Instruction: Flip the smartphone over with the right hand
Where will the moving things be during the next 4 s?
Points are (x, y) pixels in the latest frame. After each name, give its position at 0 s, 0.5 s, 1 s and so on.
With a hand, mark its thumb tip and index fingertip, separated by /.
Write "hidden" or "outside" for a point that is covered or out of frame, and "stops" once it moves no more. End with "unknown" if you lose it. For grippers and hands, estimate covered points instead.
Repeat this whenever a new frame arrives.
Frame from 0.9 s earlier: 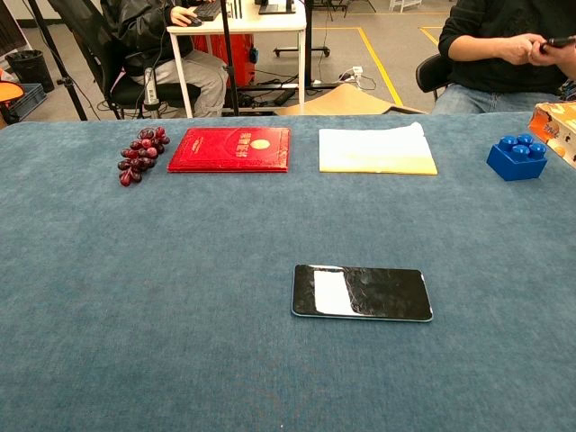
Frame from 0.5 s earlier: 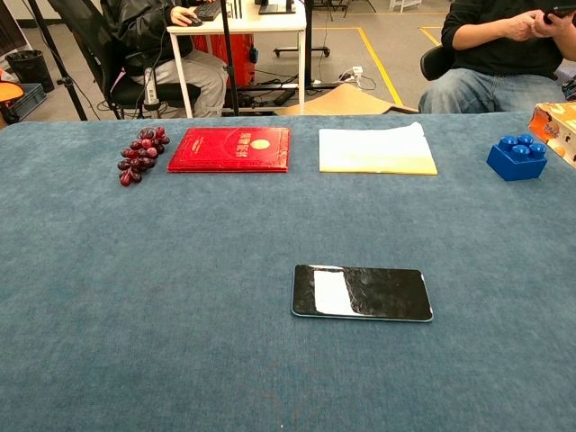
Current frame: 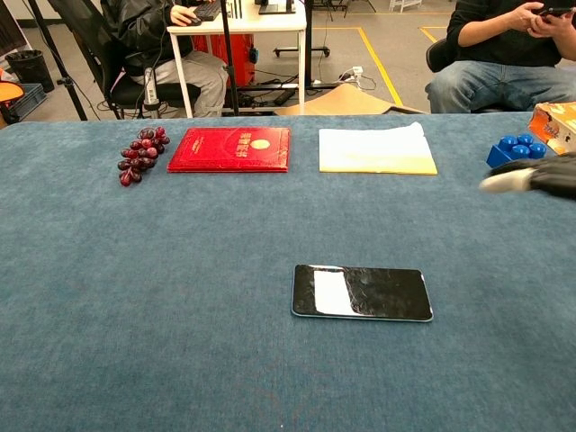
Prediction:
light blue smartphone: (361, 293) (361, 293) (361, 293) (361, 292) (360, 288) (351, 297) (355, 305) (372, 285) (379, 274)
right robot hand: (574, 277)/(480, 186) (410, 320)/(332, 239) (379, 322)/(310, 248) (369, 326)/(303, 258) (363, 319)/(305, 263) (351, 324)/(303, 276) (354, 316)/(317, 275) (386, 257)/(353, 238) (410, 189)/(375, 158)

